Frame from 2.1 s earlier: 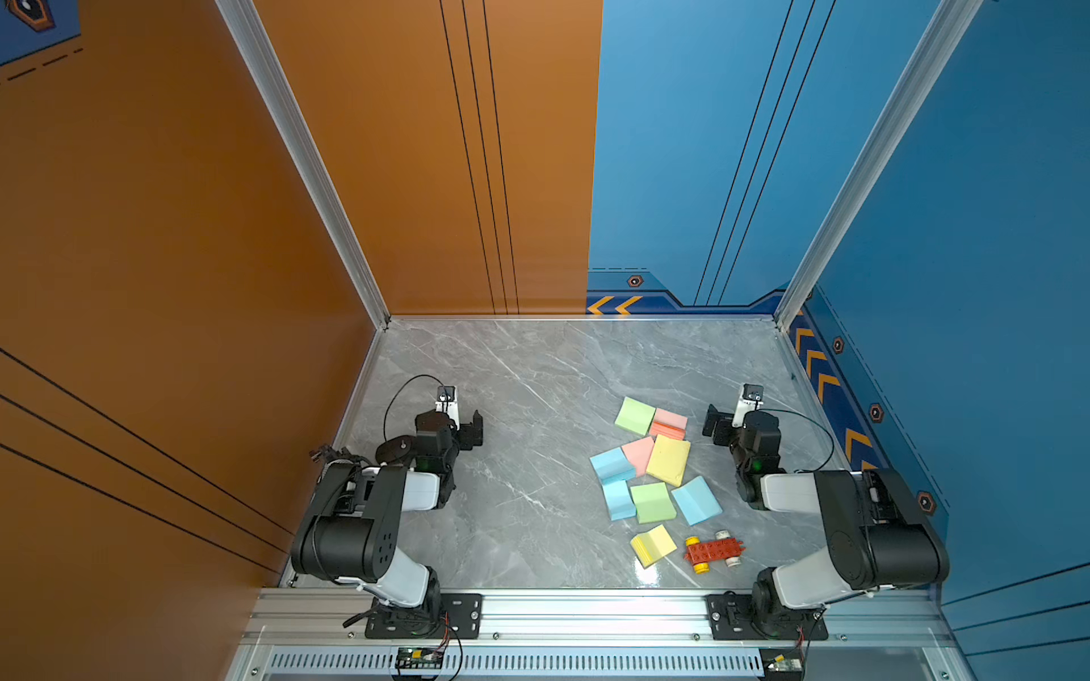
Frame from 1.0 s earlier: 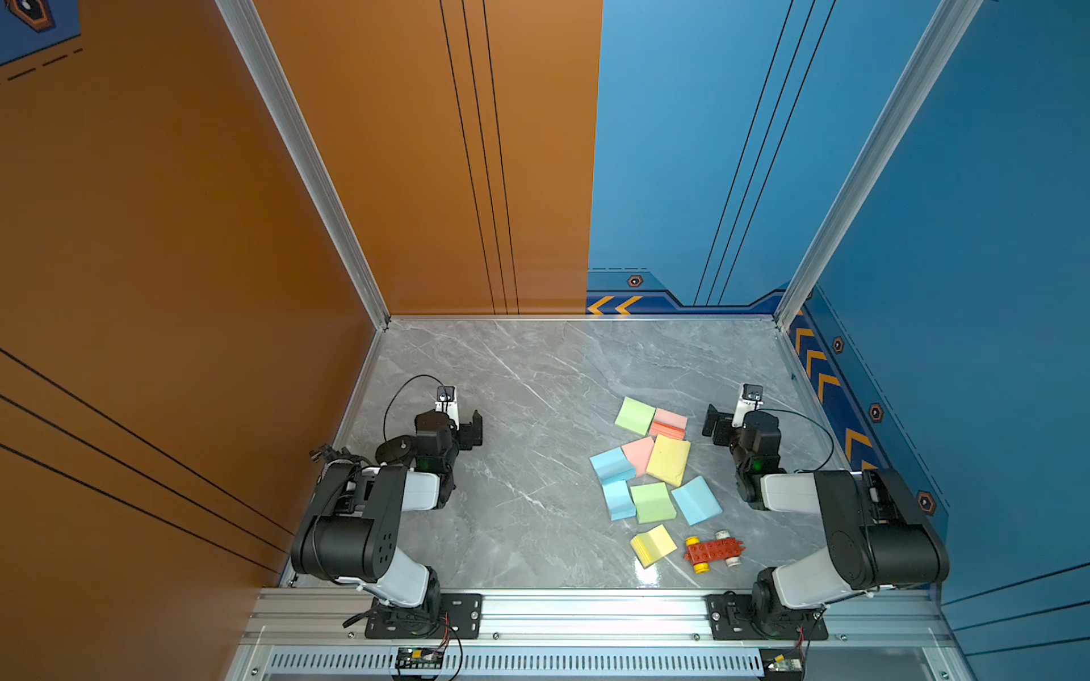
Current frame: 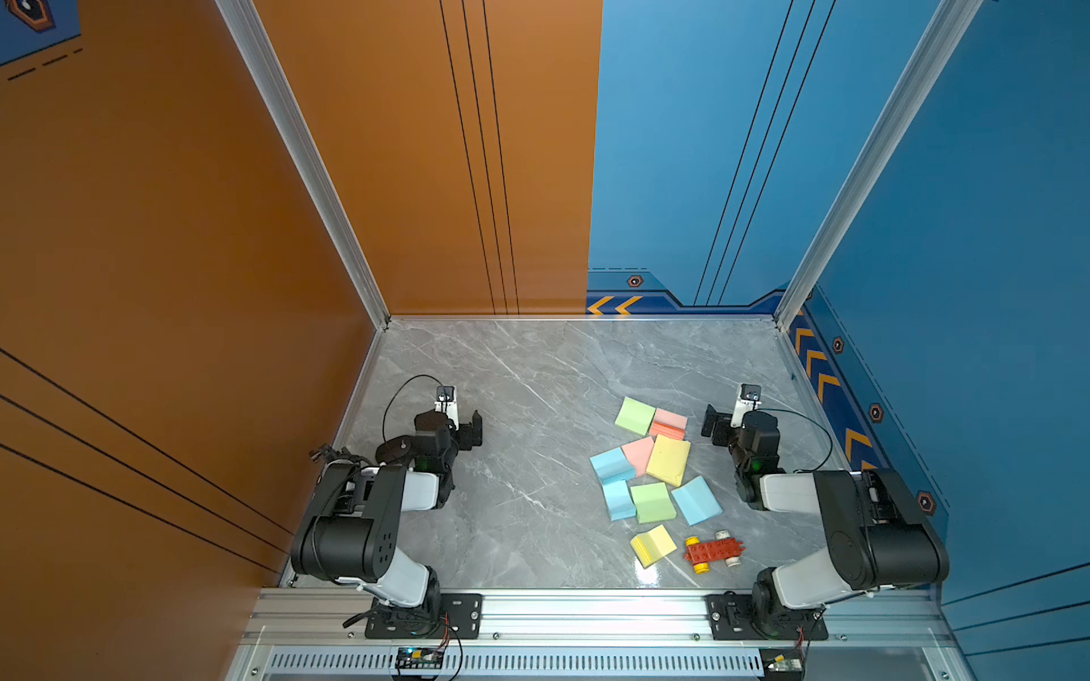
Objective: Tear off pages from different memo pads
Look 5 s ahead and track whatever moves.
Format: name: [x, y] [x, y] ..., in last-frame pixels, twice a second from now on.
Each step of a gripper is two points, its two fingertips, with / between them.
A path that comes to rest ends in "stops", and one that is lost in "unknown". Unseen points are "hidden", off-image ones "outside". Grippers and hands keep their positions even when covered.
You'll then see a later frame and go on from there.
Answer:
green memo pad: [635, 415] [635, 415] [635, 415] [635, 415] [635, 415] [621, 422] [590, 433] [574, 437] stops
green memo page: [635, 415] [635, 415] [635, 415] [635, 415] [635, 415] [621, 422] [590, 433] [574, 437] stops
robot's left gripper: [437, 412]/[477, 413] [437, 407]/[478, 409] [425, 400]/[469, 396] [481, 415]/[520, 415] [500, 438]/[540, 438] [507, 454]/[548, 455] [505, 457]/[545, 456] [513, 468]/[549, 467] [502, 471]/[535, 468] [516, 441]/[553, 442] [546, 417]/[573, 419]
robot's right gripper: [710, 407]/[753, 412] [712, 404]/[756, 410] [718, 393]/[764, 401] [695, 406]/[743, 411] [653, 417]/[693, 417] [626, 411]/[659, 409] [573, 438]/[603, 431] [581, 425]/[607, 422] [550, 466]/[575, 458] [609, 434]/[635, 434] [577, 453]/[602, 454]

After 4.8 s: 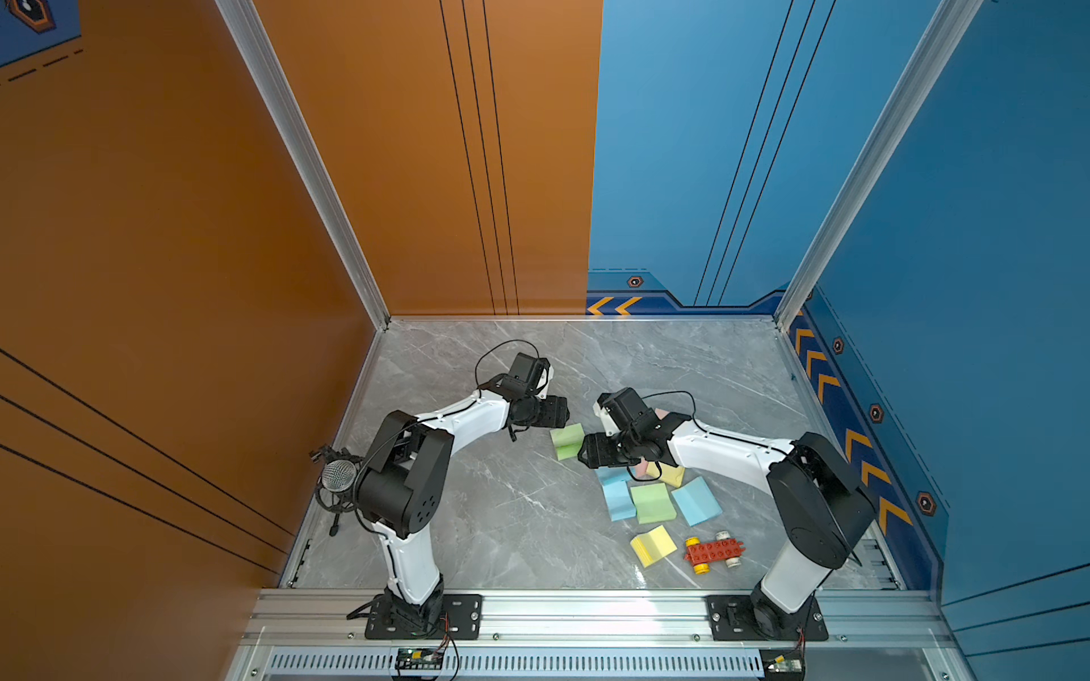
robot's left gripper: [542, 414]/[569, 416] [553, 423]/[578, 425] [549, 447]/[574, 446] [549, 440]/[583, 438] [551, 436]/[582, 434] [553, 437]/[578, 435] [551, 435]/[574, 434] stops
robot's right gripper: [579, 455]/[605, 454] [573, 448]/[595, 449] [583, 439]/[604, 443] [603, 428]/[624, 429] [599, 432]/[619, 431] [599, 432]/[619, 431] [590, 429]/[607, 422] [581, 432]/[585, 419] [585, 432]/[584, 418] [577, 428]/[575, 414] [573, 430]/[571, 417]

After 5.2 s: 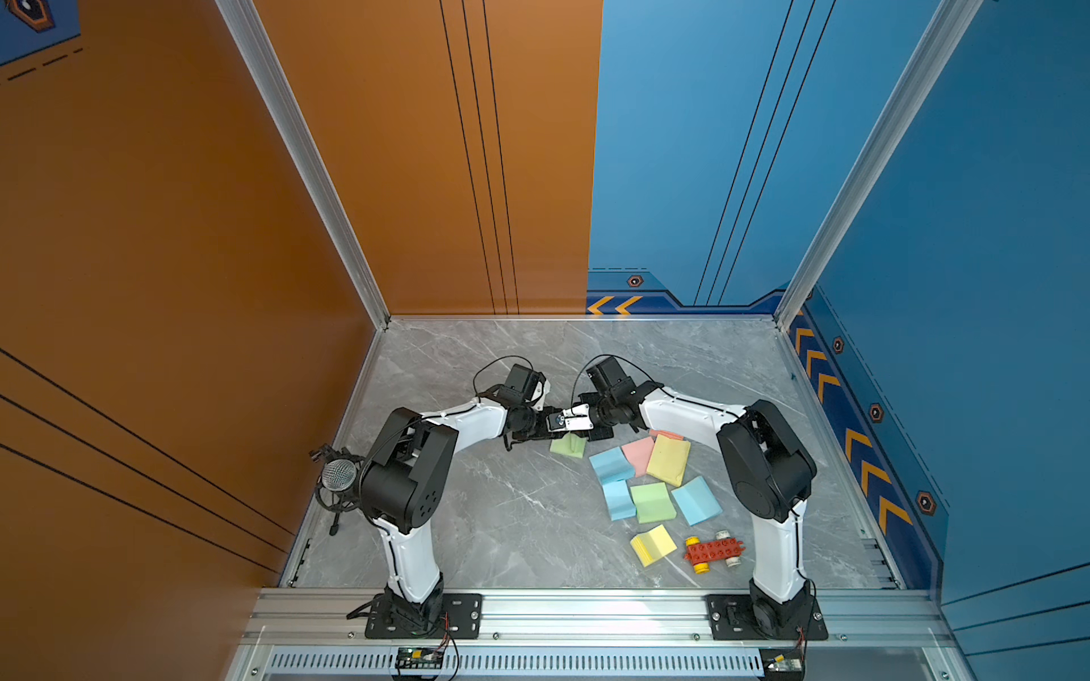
green memo page: [569, 441] [569, 441] [565, 443] [563, 443] [560, 443] [565, 430] [574, 436] [584, 448] [583, 434] [586, 436] [586, 424]
robot's left gripper: [544, 431]/[568, 429] [529, 434]/[554, 430] [524, 438]/[549, 434] [518, 443]/[544, 438] [517, 444]/[542, 439] [529, 442]/[555, 442] [548, 428]/[577, 437] [560, 438]/[589, 451] [561, 442]/[577, 450] [566, 444]/[579, 451] [569, 447]/[572, 448]
robot's right gripper: [574, 431]/[571, 417] [582, 436]/[578, 421] [578, 440]/[571, 423] [576, 442]/[563, 416] [564, 439]/[564, 438] [575, 423]/[575, 422] [591, 434]/[591, 433] [594, 439]/[594, 437] [599, 434]/[599, 433] stops

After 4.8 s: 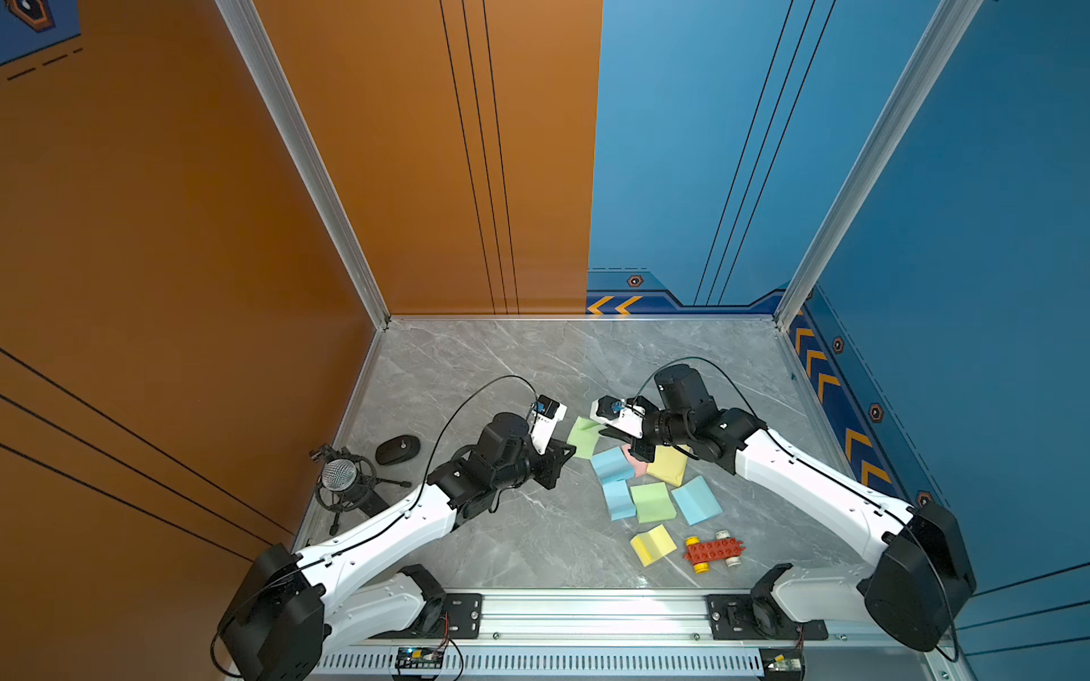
green memo pad: [582, 438] [565, 427] [514, 427] [506, 430] [504, 431] [499, 427] [514, 378] [524, 369] stops
green memo page: [588, 432] [582, 410] hidden hidden hidden hidden [562, 369] stops
robot's left gripper: [572, 449]/[575, 450] [551, 436]/[555, 437] [508, 441]/[511, 441] [500, 444]/[504, 444] [499, 446]/[502, 445] [495, 442]/[499, 441] [512, 387]/[516, 386] [529, 364]/[532, 363] [521, 368]/[523, 366] [522, 372]/[525, 371] [507, 383]/[525, 375]
robot's right gripper: [601, 432]/[601, 431] [594, 406]/[594, 405] [572, 365]/[573, 364] [566, 377]/[566, 376] [563, 377]/[563, 375] [559, 387]/[564, 364] [606, 365]/[641, 333] [674, 372]/[716, 380] [658, 378]/[701, 382] [657, 400]/[699, 404] [654, 402]/[695, 406]

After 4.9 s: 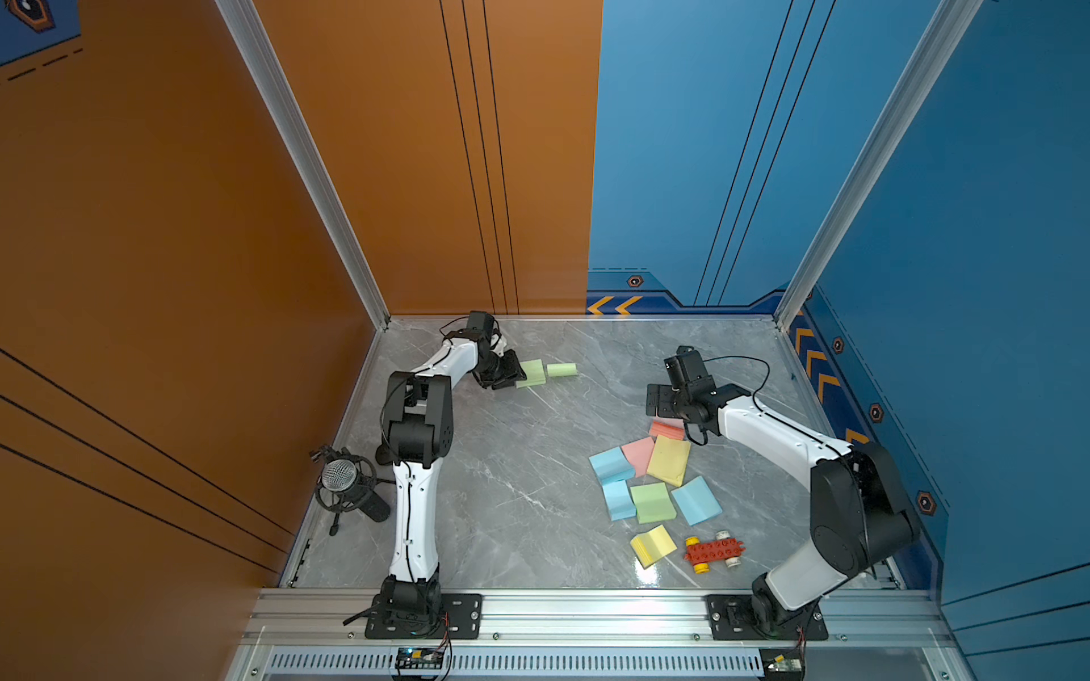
coral red memo pad: [668, 426] [668, 426] [645, 427] [614, 429] [583, 431] [577, 461] [577, 474] stops
robot's left gripper: [513, 382]/[525, 377] [489, 379]/[515, 371] [510, 396]/[543, 395] [489, 441]/[522, 441] [479, 464]/[511, 462] [482, 481]/[513, 479] [508, 483]/[544, 486] [538, 473]/[575, 485] [542, 472]/[577, 484] [546, 467]/[580, 478] [551, 467]/[585, 478]
robot's right gripper: [652, 398]/[694, 401] [661, 409]/[700, 419] [644, 418]/[680, 425] [605, 421]/[637, 421] [572, 431]/[598, 424] [561, 471]/[583, 455] [580, 457]/[610, 438] [600, 451]/[632, 436] stops

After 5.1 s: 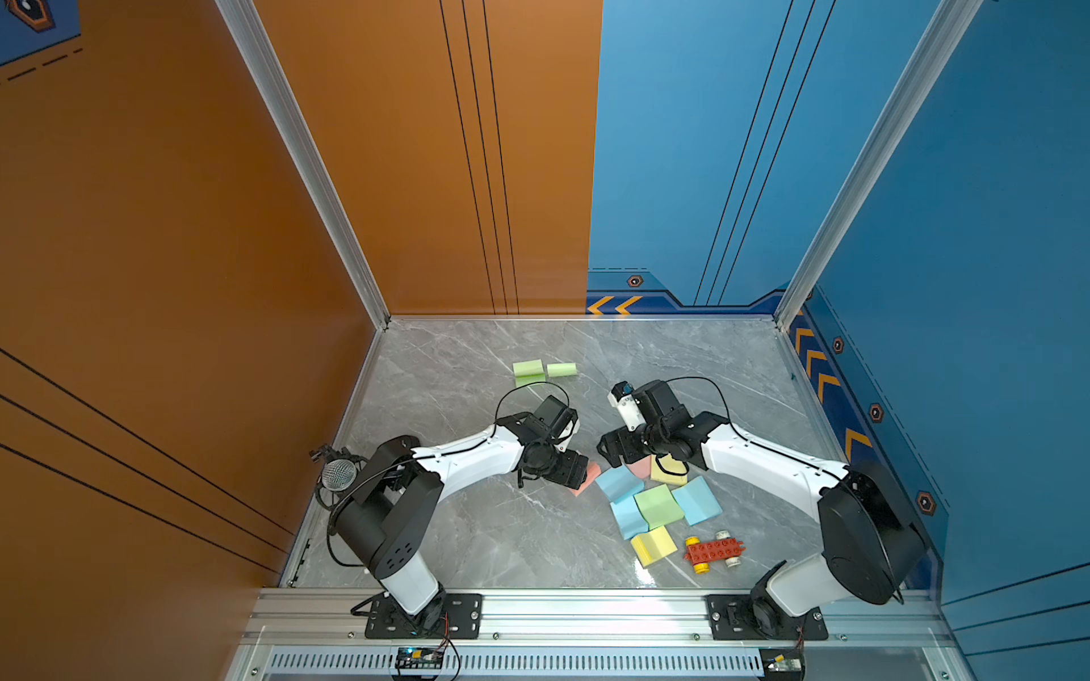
robot's left gripper: [552, 468]/[585, 478] [549, 465]/[580, 473] [553, 464]/[584, 472] [553, 466]/[584, 475] [553, 467]/[583, 476] [550, 465]/[579, 473] [550, 465]/[579, 473] [550, 464]/[579, 473] [541, 467]/[572, 476] [537, 467]/[569, 475] [523, 462]/[558, 465]
robot's right gripper: [599, 448]/[631, 434] [598, 449]/[630, 435] [598, 451]/[630, 436] [598, 450]/[631, 435] [598, 451]/[631, 436] [598, 451]/[630, 436] [594, 471]/[607, 450] [598, 464]/[601, 439] [592, 463]/[593, 439] [588, 464]/[589, 439] [573, 465]/[573, 437]

